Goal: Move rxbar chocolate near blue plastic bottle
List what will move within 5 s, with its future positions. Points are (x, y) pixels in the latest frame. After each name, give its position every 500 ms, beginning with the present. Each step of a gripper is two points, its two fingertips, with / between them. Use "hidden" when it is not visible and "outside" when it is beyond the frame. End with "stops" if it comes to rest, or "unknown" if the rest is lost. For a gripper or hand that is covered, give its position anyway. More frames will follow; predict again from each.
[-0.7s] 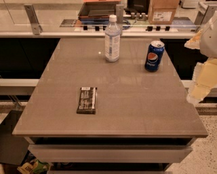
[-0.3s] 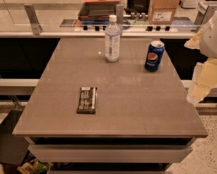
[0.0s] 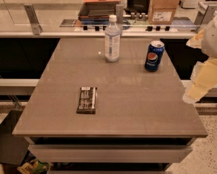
robot gripper with yellow fingers: (187, 100)/(188, 44) (168, 96)/(194, 41) (147, 96)/(191, 49) (128, 98)/(182, 64) (122, 100)/(175, 73) (115, 102)/(167, 80) (103, 106)/(154, 88) (89, 109)/(138, 93) (80, 112)/(126, 99) (71, 111)/(116, 97) (68, 108)/(112, 93)

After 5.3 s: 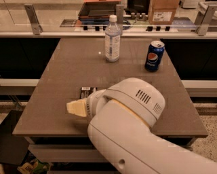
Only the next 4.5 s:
robot gripper with yellow fingers: (68, 108)/(111, 92) (64, 105)/(108, 90) (63, 103)/(108, 88) (62, 100)/(109, 85) (64, 96)/(105, 84) (67, 92)/(103, 82) (70, 87)/(108, 80) (74, 82)/(114, 77) (79, 77)/(123, 75) (81, 79)/(126, 79)

